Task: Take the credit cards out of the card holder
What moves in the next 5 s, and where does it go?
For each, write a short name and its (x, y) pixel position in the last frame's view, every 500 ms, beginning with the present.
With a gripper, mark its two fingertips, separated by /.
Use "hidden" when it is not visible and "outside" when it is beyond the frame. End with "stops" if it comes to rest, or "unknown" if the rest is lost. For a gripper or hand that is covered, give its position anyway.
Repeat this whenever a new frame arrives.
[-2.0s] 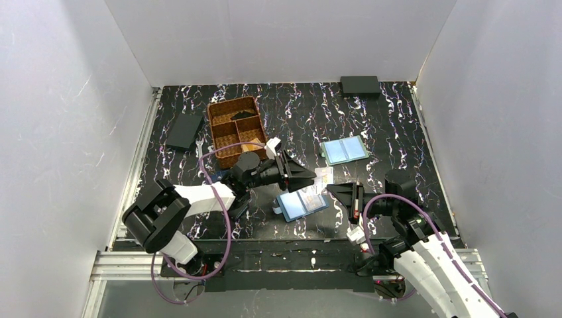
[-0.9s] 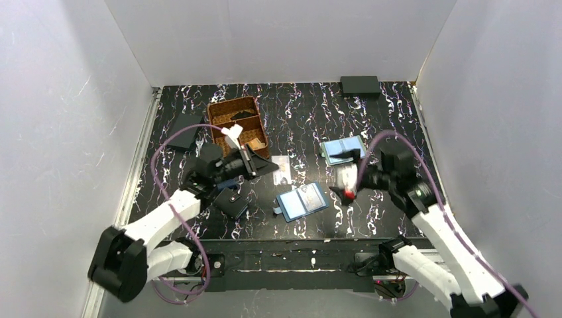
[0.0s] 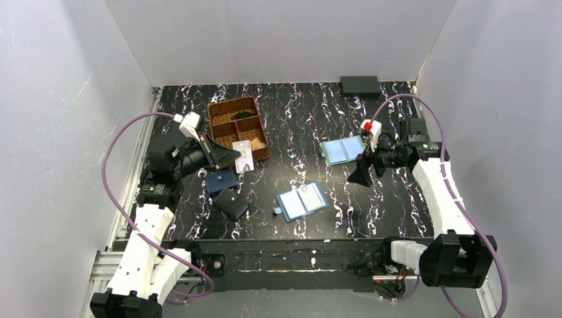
silver credit card: (243, 156) (241, 132) (233, 125) (224, 130) (223, 135) (226, 140) (227, 150) stops
robot's left gripper: (239, 152)/(240, 152) (237, 129)/(238, 129) (229, 120)/(230, 120) (216, 122)/(216, 122) (219, 132)/(219, 132) (224, 140)/(226, 139) (195, 128)/(215, 118) (231, 180)/(243, 170) (259, 199)/(273, 194) (280, 194)/(293, 189) (291, 199)/(300, 195)
robot's right gripper: (348, 179)/(358, 162) (351, 169)/(358, 149) (346, 155)/(355, 136) (337, 143)/(346, 126) (336, 151)/(346, 135) (337, 152)/(347, 134) (338, 162)/(347, 144) (343, 192)/(348, 179) (326, 188)/(334, 178) (314, 193)/(318, 192) (314, 195)/(317, 193)

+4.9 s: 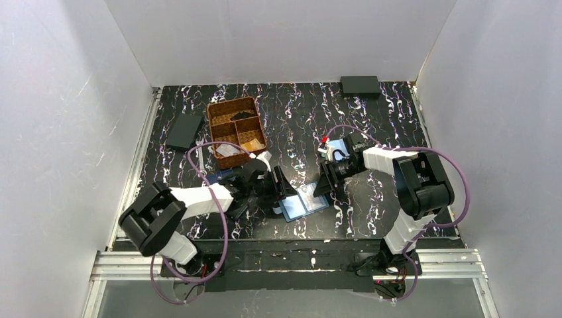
silver credit card: (311, 198) (311, 198) (312, 199) (312, 200) (313, 201) (313, 201) (312, 200) (309, 200) (306, 201) (303, 202) (300, 202)
robot's left gripper: (286, 196)/(296, 192) (294, 198)/(302, 194) (297, 197)/(304, 193) (299, 197)/(305, 193) (299, 197)/(303, 195) (300, 197)/(302, 196) (302, 197)/(302, 197) (302, 197)/(304, 196) (301, 199)/(308, 194) stops
robot's right gripper: (313, 195)/(317, 193) (314, 194)/(318, 193) (315, 195)/(319, 193) (313, 199)/(315, 198) (314, 195)/(318, 194) (315, 195)/(319, 194) (313, 196)/(316, 196) (312, 197)/(313, 197) (310, 200)/(310, 200) (307, 205)/(307, 205) (305, 201)/(303, 201)

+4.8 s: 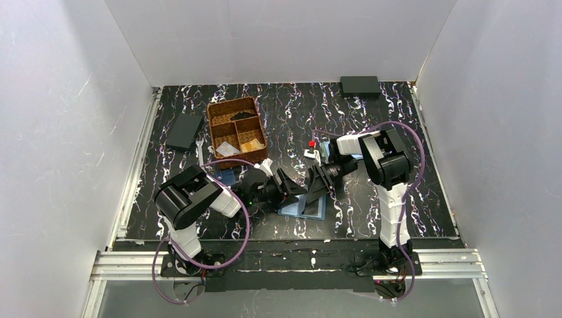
blue card holder: (303, 205) (302, 205) (301, 205) (300, 204) (300, 204) (302, 197) (305, 183) (306, 178) (305, 178) (300, 184) (292, 195)
silver credit card: (301, 202) (300, 202) (298, 202) (294, 202) (293, 201) (296, 194) (301, 181) (305, 177) (307, 178) (310, 180) (314, 179)
black credit card: (312, 205) (311, 205) (311, 205) (309, 205) (308, 205) (310, 199) (315, 185) (317, 181) (317, 181) (311, 186) (300, 193)
robot's left gripper: (299, 198)/(306, 190) (298, 198)/(306, 191) (298, 198)/(303, 194) (292, 197)/(296, 194) (293, 198)/(293, 197) (296, 188)/(296, 188) (301, 176)/(301, 176) (303, 176)/(304, 176) (300, 178)/(300, 177) (291, 188)/(291, 188) (274, 193)/(279, 190)
robot's right gripper: (305, 200)/(303, 201) (304, 201)/(301, 202) (303, 200)/(300, 201) (310, 197)/(309, 198) (313, 188)/(316, 177) (312, 198)/(314, 188) (310, 187)/(312, 185) (311, 183)/(311, 183) (312, 183)/(312, 183) (316, 189)/(316, 189) (322, 184)/(322, 184)

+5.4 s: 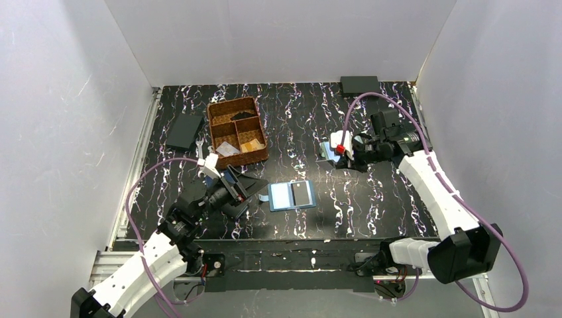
silver credit card: hidden hidden (331, 168) (329, 167) (328, 170) (324, 177) (310, 188) (274, 169) (250, 154) (235, 143) (227, 137)
robot's left gripper: (258, 188)/(267, 181) (275, 192)/(283, 177) (311, 185)/(319, 165) (324, 181)/(329, 167) (328, 177)/(330, 173) (330, 174)/(330, 173) (296, 185)/(297, 185) (258, 165)/(259, 165) (238, 150)/(238, 150) (224, 141)/(224, 141) (219, 136)/(220, 136)
robot's right gripper: (336, 166)/(336, 166) (344, 163)/(344, 163) (346, 174)/(346, 174) (343, 175)/(343, 175) (342, 175)/(342, 175) (345, 194)/(338, 168) (339, 202)/(342, 176) (341, 191)/(346, 174) (343, 189)/(350, 171) stops

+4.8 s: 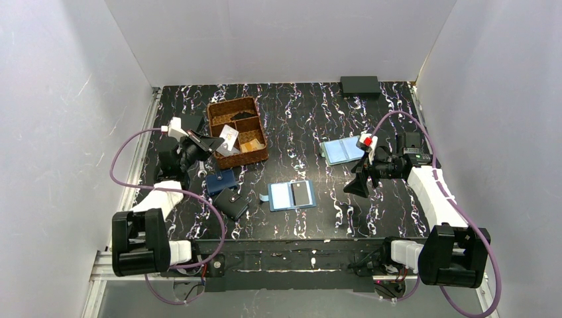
robot's left gripper: (223, 139)/(223, 138) (220, 135)/(220, 134) (215, 137)/(221, 132) (194, 131)/(212, 121) (224, 164)/(234, 152) (247, 185)/(258, 179) (261, 197)/(275, 194) (267, 200)/(284, 200) (266, 199)/(285, 199) (267, 199)/(286, 198) (272, 199)/(291, 197)

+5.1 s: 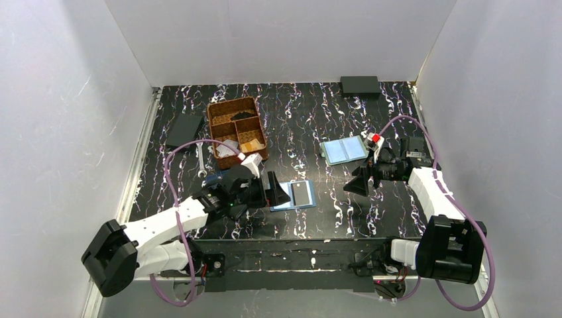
robot's left gripper: (270, 200)/(290, 198) (280, 198)/(297, 196) (287, 193)/(297, 190) (286, 197)/(294, 195) (289, 196)/(297, 194) (291, 197)/(298, 195) (292, 197)/(298, 195) (292, 196)/(298, 194) (292, 196)/(297, 194) (292, 195)/(296, 192) (290, 192)/(294, 188)
robot's right gripper: (344, 187)/(352, 173) (333, 189)/(341, 175) (308, 183)/(311, 182) (304, 183)/(305, 183) (304, 186)/(306, 186) (305, 188)/(307, 187) (305, 188)/(307, 188) (304, 188)/(306, 188) (299, 183)/(300, 183) (301, 191)/(302, 192) (299, 189)/(299, 189)

